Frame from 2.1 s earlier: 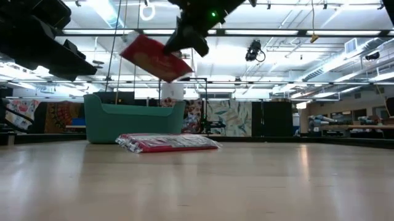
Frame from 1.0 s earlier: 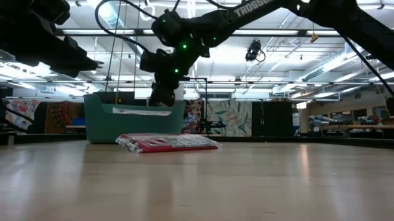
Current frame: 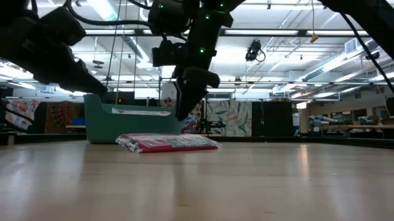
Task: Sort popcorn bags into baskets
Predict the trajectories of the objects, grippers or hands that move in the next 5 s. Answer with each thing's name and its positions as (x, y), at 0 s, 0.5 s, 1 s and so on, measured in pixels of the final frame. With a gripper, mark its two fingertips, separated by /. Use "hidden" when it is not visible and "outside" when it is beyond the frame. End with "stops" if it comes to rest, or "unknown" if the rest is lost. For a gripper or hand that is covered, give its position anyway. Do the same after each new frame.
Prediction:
red popcorn bag: (169, 143) (169, 143) (167, 142) (164, 141) (165, 141) (167, 140) (168, 139) (167, 138) (166, 136) (166, 125) (162, 105)
robot's left gripper: (106, 91)/(103, 88) (124, 109)/(124, 109) (137, 120)/(139, 120) (143, 125)/(144, 125) (139, 131)/(136, 132) (135, 117)/(133, 127) (135, 137)/(137, 140) (131, 141)/(133, 144) (130, 142)/(132, 145) (133, 105)/(133, 106) (113, 71)/(110, 70)
robot's right gripper: (178, 120)/(176, 117) (192, 141)/(188, 134) (185, 153)/(180, 143) (181, 158)/(180, 155) (179, 132)/(179, 132) (175, 129)/(174, 127) (174, 131)/(171, 123) (176, 142)/(171, 130) (175, 135)/(172, 129) (175, 126)/(174, 125) (171, 87)/(171, 87)

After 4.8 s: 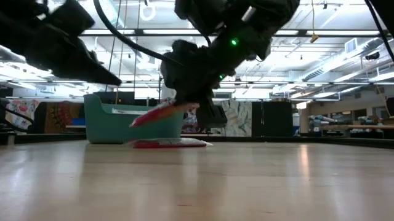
red popcorn bag: (167, 112) (153, 94) (134, 89) (137, 98) (140, 107) stops
red popcorn bag: (167, 143) (167, 143) (167, 143) (167, 143) (167, 143) (170, 143) (159, 147) (160, 147) (160, 147) (158, 146) (159, 144)
robot's left gripper: (121, 83)/(119, 82) (108, 62)/(103, 59) (106, 59)/(100, 55) (100, 63)/(93, 59) (100, 64)/(94, 59) (99, 68)/(92, 64) (109, 89)/(105, 87) (128, 114)/(127, 113) (131, 141)/(131, 143) (128, 146)/(128, 149) (127, 147)/(126, 151)
robot's right gripper: (176, 105)/(176, 104) (162, 73)/(162, 73) (141, 82)/(141, 82) (151, 98)/(152, 94) (151, 99)/(152, 97) (173, 145)/(174, 142) (170, 148)/(171, 143) (192, 127)/(189, 123) (181, 148)/(174, 132) (179, 152)/(172, 134) (177, 148)/(173, 142)

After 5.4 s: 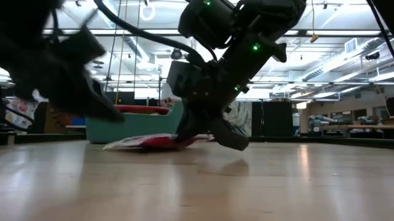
red popcorn bag: (160, 142) (158, 94) (153, 98) (147, 103) (143, 106) stops
robot's left gripper: (124, 122)/(121, 123) (102, 96)/(94, 93) (89, 87)/(76, 82) (97, 83)/(87, 79) (103, 42)/(100, 38) (107, 31)/(107, 30) (112, 36)/(112, 36) (111, 28)/(111, 28) (109, 19)/(109, 19) (106, 13)/(106, 13) (104, 12)/(103, 11)
robot's right gripper: (176, 140)/(176, 140) (173, 89)/(173, 88) (150, 77)/(150, 77) (154, 97)/(154, 94) (180, 67)/(181, 66) (215, 57)/(215, 57) (247, 59)/(247, 59) (274, 67)/(274, 68) (285, 74)/(285, 75) (291, 63)/(290, 64) (290, 63)/(290, 63)

